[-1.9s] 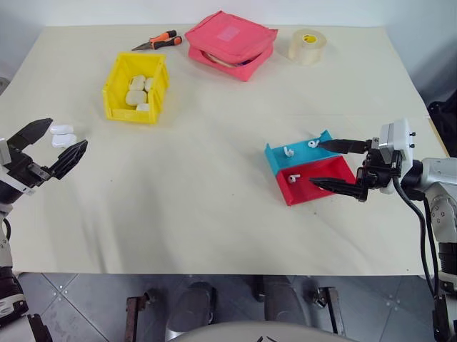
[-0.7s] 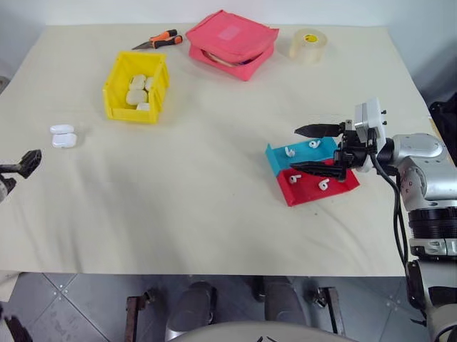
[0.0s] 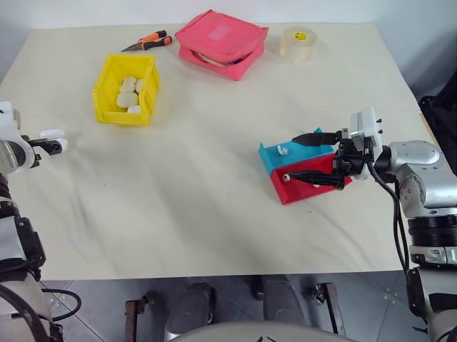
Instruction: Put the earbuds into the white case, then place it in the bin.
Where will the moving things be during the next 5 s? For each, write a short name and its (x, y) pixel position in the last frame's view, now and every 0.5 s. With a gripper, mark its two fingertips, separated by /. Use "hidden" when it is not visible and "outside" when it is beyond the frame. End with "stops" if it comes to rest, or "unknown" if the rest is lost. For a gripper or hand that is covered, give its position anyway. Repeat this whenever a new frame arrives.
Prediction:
white earbud charging case: (54, 140) (55, 140) (53, 140) (52, 140) (52, 139) (80, 148) (125, 166) (136, 169) (138, 168) (160, 145) (182, 122)
left gripper: (25, 140)/(61, 147) (31, 136)/(66, 143) (37, 140)/(70, 147) (42, 138)/(75, 144) (47, 138)/(71, 144) (75, 148)/(96, 157) (117, 167)/(138, 180) (128, 168)/(148, 185) (131, 165)/(150, 184) (154, 141)/(173, 161) (177, 117)/(196, 137)
right gripper: (291, 140)/(286, 174) (291, 141)/(287, 174) (292, 140)/(287, 173) (292, 139)/(287, 172) (293, 139)/(287, 172) (295, 141)/(288, 174) (298, 144)/(291, 177) (300, 144)/(292, 177) (301, 144)/(293, 177) (300, 142)/(292, 175) (299, 139)/(291, 173)

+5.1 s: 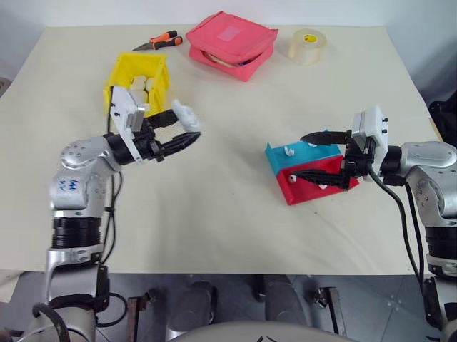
white earbud charging case: (186, 117) (217, 135) (237, 148) (243, 154) (243, 158) (239, 155) (235, 153) (234, 155) stops
white earbud: (323, 184) (325, 184) (328, 185) (327, 185) (330, 187) (331, 187) (331, 187) (328, 185) (328, 185) (327, 184) (326, 180)
white earbud: (313, 143) (316, 143) (319, 145) (318, 145) (321, 147) (322, 147) (323, 147) (318, 145) (318, 145) (317, 145) (314, 141)
left gripper: (182, 112)/(201, 133) (215, 128)/(230, 156) (236, 140)/(248, 168) (241, 146)/(253, 175) (242, 150)/(255, 180) (237, 147)/(252, 175) (232, 144)/(248, 172) (231, 147)/(248, 175) (228, 150)/(247, 176) stops
right gripper: (299, 139)/(291, 173) (289, 122)/(270, 157) (345, 167)/(318, 194) (371, 191)/(353, 211) (374, 185)/(356, 207) (365, 172)/(348, 194) (350, 159)/(335, 180) (329, 167)/(331, 194) (325, 169)/(329, 196) (319, 165)/(323, 190) (318, 161)/(322, 187)

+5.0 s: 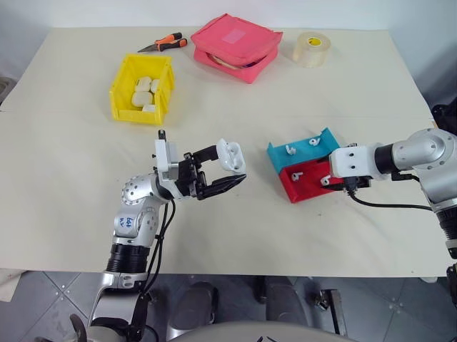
white earbud: (326, 180) (326, 177) (327, 177) (324, 176) (320, 174) (318, 172) (318, 172) (317, 171) stops
right gripper: (318, 161)/(322, 187) (323, 157)/(327, 184) (334, 170)/(328, 195) (329, 172)/(323, 196) (323, 175)/(317, 197) (319, 172)/(314, 195) (316, 167)/(319, 194) (306, 162)/(316, 188) (309, 161)/(320, 185) (311, 161)/(318, 184) (313, 162)/(315, 185)

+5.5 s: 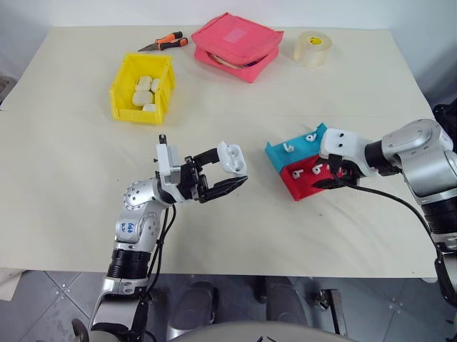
right gripper: (315, 162)/(311, 185) (316, 165)/(313, 188) (318, 167)/(316, 190) (318, 169)/(314, 190) (323, 163)/(316, 185) (322, 165)/(315, 179) (318, 168)/(312, 179) stops

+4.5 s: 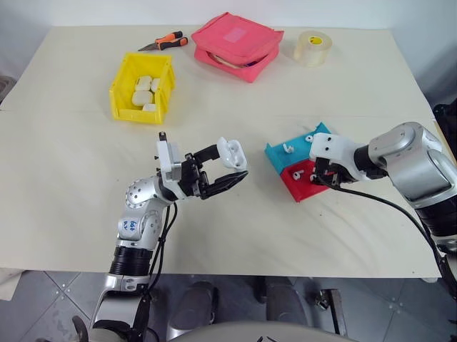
white earbud charging case: (232, 154) (232, 154) (237, 160) (243, 168) (245, 168) (246, 169) (251, 177) (251, 177) (249, 173) (244, 165) (238, 159)
white earbud: (314, 177) (316, 172) (298, 162) (275, 148) (256, 144) (250, 150) (255, 164) (258, 169) (255, 165) (249, 157) (242, 151)
left gripper: (229, 148)/(248, 172) (229, 148)/(248, 172) (235, 153)/(250, 180) (242, 160)/(253, 190) (245, 159)/(255, 190) (247, 159)/(257, 191) (252, 167)/(260, 200) (252, 167)/(259, 199) (249, 162)/(257, 195) (244, 155)/(253, 187) (237, 149)/(248, 179)
right gripper: (314, 173)/(312, 181) (316, 170)/(314, 179) (297, 158)/(294, 167) (272, 143)/(268, 153) (254, 137)/(250, 148) (248, 143)/(243, 154) (252, 157)/(248, 168) (255, 163)/(253, 174) (253, 156)/(250, 174) (275, 153)/(267, 178) (331, 165)/(318, 188)

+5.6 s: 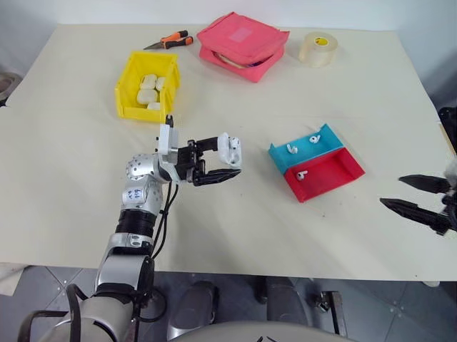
white earbud charging case: (230, 151) (223, 147) (218, 147) (215, 149) (215, 149) (214, 148) (213, 149) (213, 150) (214, 150) stops
red and blue tray: (316, 164) (315, 164) (313, 163) (310, 162) (306, 160) (305, 159) stops
white earbud: (234, 143) (227, 139) (221, 139) (217, 141) (217, 140) (216, 139) (216, 139) (215, 140) (216, 141) stops
white earbud: (315, 139) (313, 139) (311, 138) (308, 137) (304, 136) (303, 135) (302, 134) (301, 131) (300, 134) (299, 138) (298, 140)
left gripper: (228, 143)/(241, 170) (221, 139)/(236, 166) (216, 139)/(232, 166) (212, 142)/(229, 167) (212, 141)/(229, 166) (211, 141)/(229, 165) (210, 141)/(228, 165) (210, 143)/(228, 166) stops
right gripper: (398, 179)/(379, 199) (382, 152)/(358, 185) (334, 128)/(320, 156) (311, 126)/(304, 146) (304, 126)/(300, 142) (302, 128)/(301, 140) (301, 129)/(302, 138) (300, 127)/(302, 136) (299, 130)/(300, 141) (297, 133)/(297, 145) (296, 135)/(296, 149)

